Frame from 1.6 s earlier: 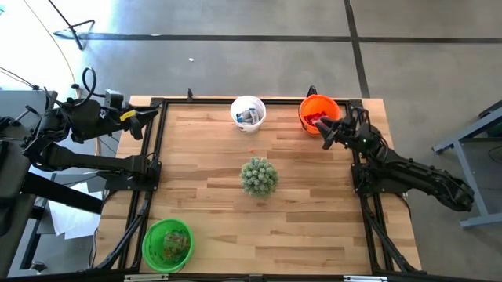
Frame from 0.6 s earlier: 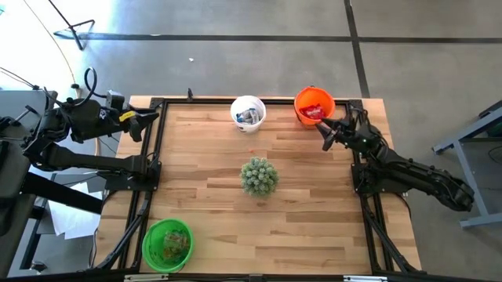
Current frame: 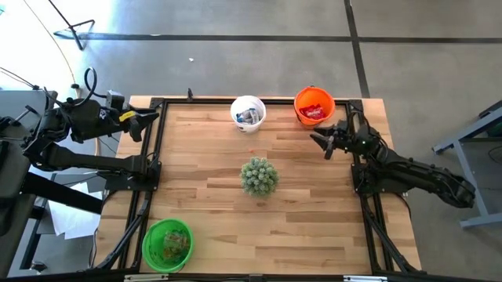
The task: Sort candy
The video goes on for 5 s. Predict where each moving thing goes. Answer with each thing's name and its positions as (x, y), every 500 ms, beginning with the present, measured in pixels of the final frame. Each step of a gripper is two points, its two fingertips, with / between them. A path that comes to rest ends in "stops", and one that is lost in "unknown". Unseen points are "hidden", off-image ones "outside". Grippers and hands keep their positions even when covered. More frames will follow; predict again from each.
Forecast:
robot's left gripper: (157, 111)/(160, 114) (158, 111)/(160, 114) (158, 111)/(160, 114) (158, 111)/(160, 114) (158, 111)/(160, 114) (158, 111)/(160, 114) (158, 113)/(161, 115) (158, 113)/(161, 115) (158, 113)/(161, 115) (166, 124)/(168, 128) (200, 129)/(202, 134)
robot's right gripper: (310, 134)/(313, 128) (306, 146)/(308, 140) (305, 161)/(305, 155) (312, 183)/(309, 174) (314, 192)/(310, 182) (314, 192)/(310, 183) (320, 189)/(316, 180) (316, 179)/(313, 171) (316, 168)/(315, 160) stops

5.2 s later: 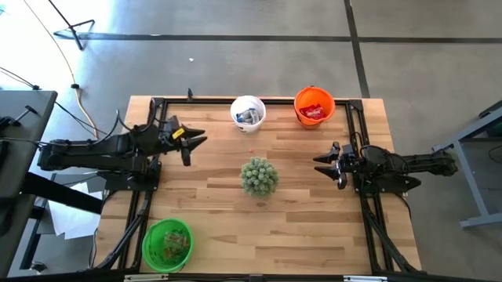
robot's left gripper: (205, 132)/(207, 137) (200, 137)/(201, 139) (200, 154)/(200, 155) (197, 149)/(198, 148) (194, 150)/(195, 150) (192, 145)/(193, 145) (196, 141)/(195, 142) (198, 146)/(198, 147) (198, 144)/(198, 145) stops

